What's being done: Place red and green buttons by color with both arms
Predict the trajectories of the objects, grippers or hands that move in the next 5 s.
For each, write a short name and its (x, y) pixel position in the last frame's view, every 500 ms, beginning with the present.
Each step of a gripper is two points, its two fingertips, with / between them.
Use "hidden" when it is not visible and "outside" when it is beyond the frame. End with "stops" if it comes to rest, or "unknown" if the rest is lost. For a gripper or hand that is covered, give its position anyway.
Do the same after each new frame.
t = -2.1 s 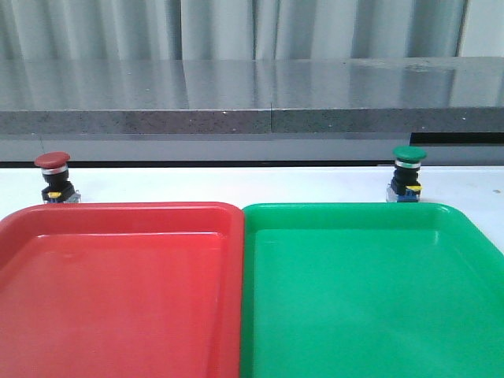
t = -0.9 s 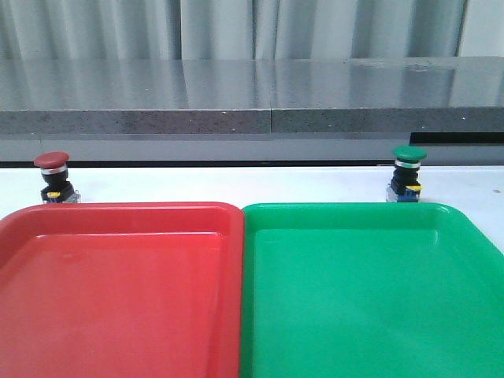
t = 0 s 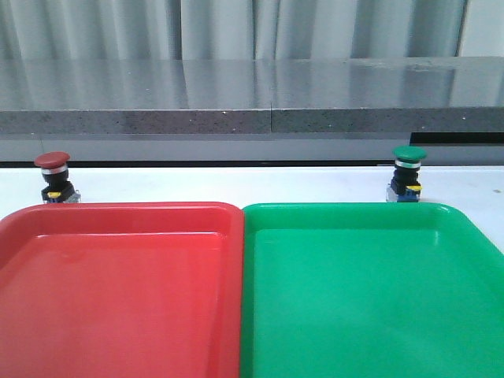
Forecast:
red push button: (57, 179) (57, 179) (57, 179) (57, 179) (57, 179) (71, 122) (74, 156) (64, 228) (57, 260) (48, 270) (46, 272)
robot's left gripper: outside outside/(27, 81) (39, 125)/(92, 114) (74, 182)/(121, 174) (82, 207)/(115, 202) (102, 147)/(126, 143) (106, 164)/(135, 163) (100, 262)/(133, 260) (94, 284)/(130, 282) (87, 278)/(144, 275) (20, 179)/(73, 173)

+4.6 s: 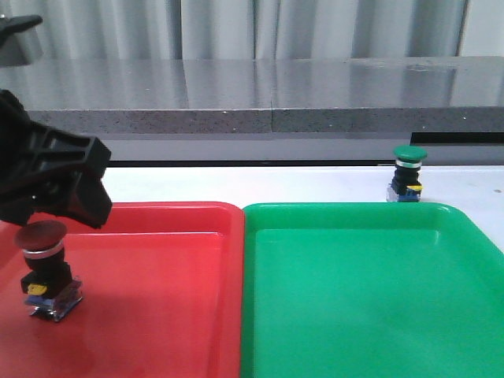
robot's left gripper: (87, 262)/(144, 259) (5, 147)/(40, 142) outside outside stops

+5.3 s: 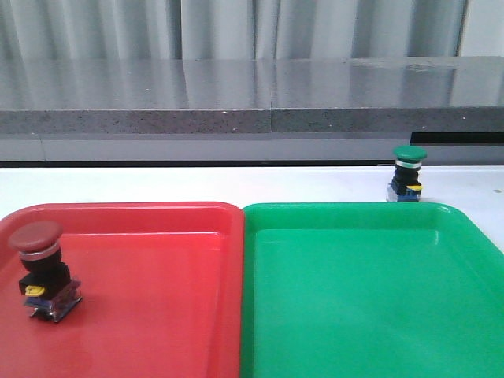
green push button: (407, 175) (407, 175) (407, 175) (407, 166) (399, 141) (378, 189) (373, 261) (367, 278) stops
robot's right gripper: outside (434, 86)/(486, 87) (390, 138)/(441, 140) (391, 170)/(420, 172) (387, 108)/(419, 109) (345, 191)/(386, 192) (344, 261)/(388, 261) (319, 257)/(381, 259) (419, 137)/(480, 144) outside outside

